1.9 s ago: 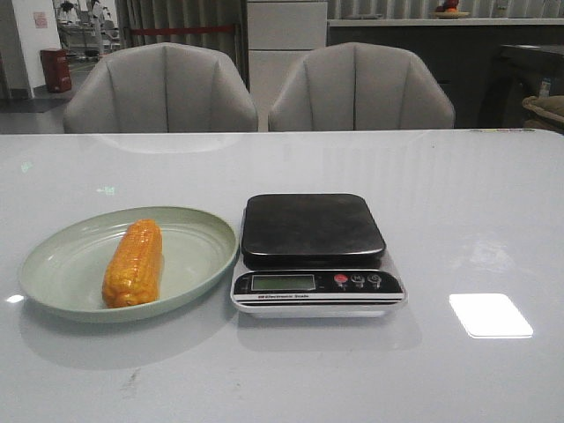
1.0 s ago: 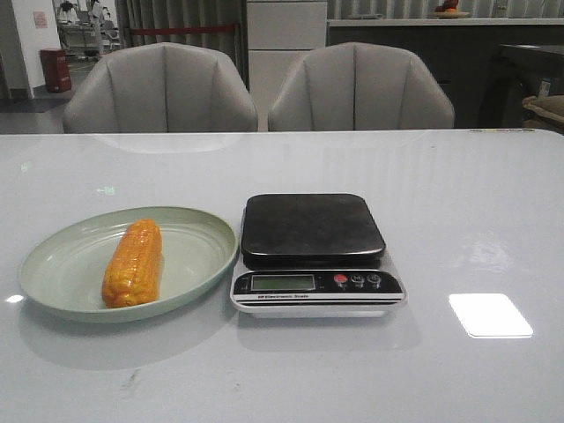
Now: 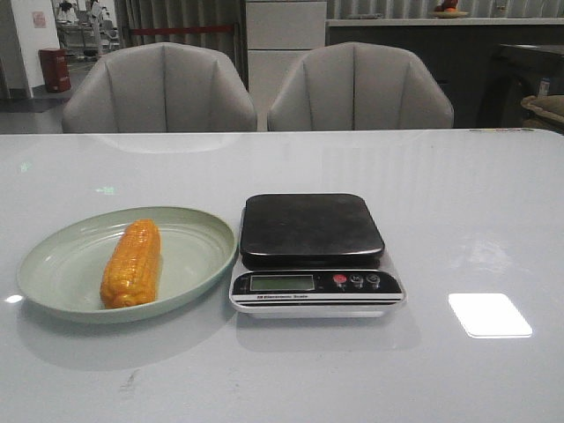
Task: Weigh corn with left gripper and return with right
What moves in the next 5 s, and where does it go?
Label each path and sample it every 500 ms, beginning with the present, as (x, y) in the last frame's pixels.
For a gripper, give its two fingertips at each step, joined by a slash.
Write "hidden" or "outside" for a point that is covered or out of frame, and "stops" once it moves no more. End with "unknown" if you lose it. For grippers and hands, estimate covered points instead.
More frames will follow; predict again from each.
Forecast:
orange corn cob: (133, 264) (133, 264) (133, 264) (133, 264) (159, 234) (201, 185) (287, 173) (314, 210) (317, 218) stops
robot's left gripper: outside outside outside (83, 231)/(145, 234) (114, 304)/(170, 306) (188, 230)/(219, 230) (292, 199)/(326, 197) (313, 243)/(356, 242) (306, 226)/(366, 224) (236, 93)/(291, 87) outside

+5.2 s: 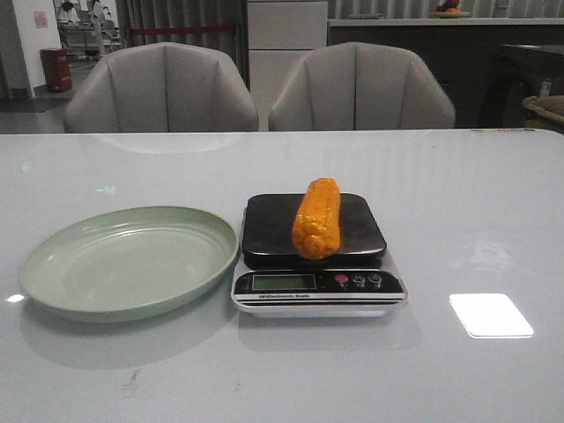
orange corn cob: (317, 219) (317, 219) (317, 219) (317, 219) (317, 219) (317, 219) (317, 219) (317, 219) (319, 218) (281, 205) (161, 197)
robot's right gripper: outside outside outside outside outside outside (373, 89)/(454, 105) (271, 177)/(346, 184) (266, 230)/(337, 235) (268, 225)/(318, 228) (109, 236)/(166, 243)

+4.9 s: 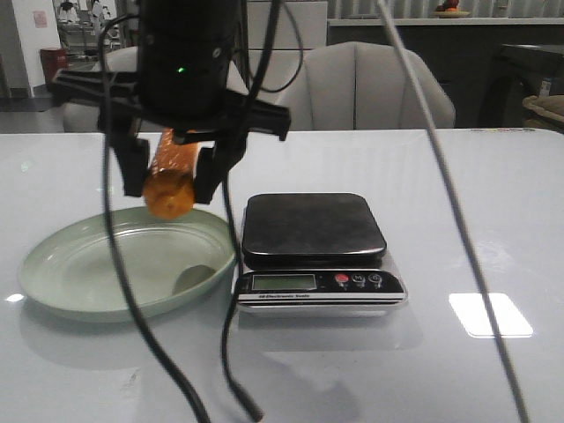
orange corn cob: (173, 173) (132, 260) (128, 263) stops
robot's right gripper: (139, 198)/(195, 206) (92, 282)/(150, 290) (71, 229)/(141, 236) (122, 149)/(196, 143) (281, 62)/(348, 60) outside outside outside outside stops

